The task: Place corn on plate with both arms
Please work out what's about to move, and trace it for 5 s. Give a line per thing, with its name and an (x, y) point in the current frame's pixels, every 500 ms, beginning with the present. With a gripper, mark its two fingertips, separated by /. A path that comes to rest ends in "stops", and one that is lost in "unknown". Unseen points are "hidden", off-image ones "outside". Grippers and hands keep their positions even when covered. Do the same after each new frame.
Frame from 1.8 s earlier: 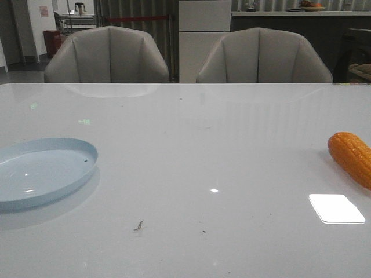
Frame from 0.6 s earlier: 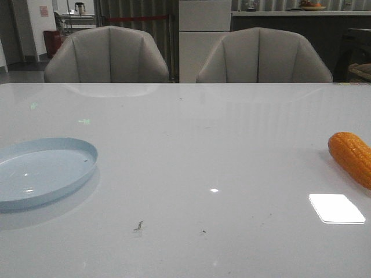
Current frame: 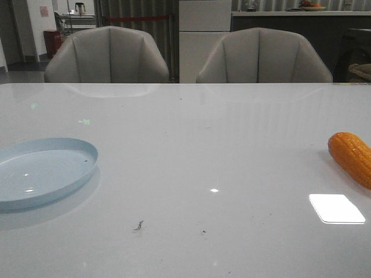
light blue plate: (30, 173) (30, 173) (30, 173) (30, 173) (30, 173) (32, 169) (37, 162) (74, 134) (151, 114) (195, 147) (199, 170)
robot's left gripper: outside outside outside outside outside outside/(0, 176) outside (17, 94)/(24, 93) (110, 62)/(116, 60) (149, 140)/(155, 140) (148, 159)/(158, 159)

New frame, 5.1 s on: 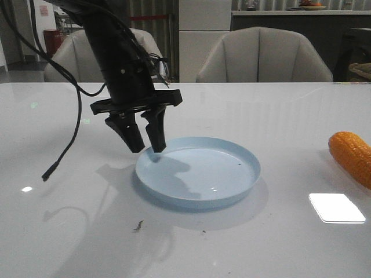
orange corn cob: (357, 161) (357, 161) (357, 161) (357, 161) (357, 161) (359, 161) (363, 160) (278, 92) (212, 109) (210, 147) (209, 160)
robot's left gripper: (144, 158)/(161, 158) (150, 83)/(165, 83) outside outside outside outside outside outside outside stops
robot's right gripper: outside outside outside outside (370, 78)/outside (352, 148)/outside (353, 155)/outside (259, 72)/(284, 72) (184, 128)/(209, 122) (177, 146)/(207, 139) (240, 0)/(274, 5)

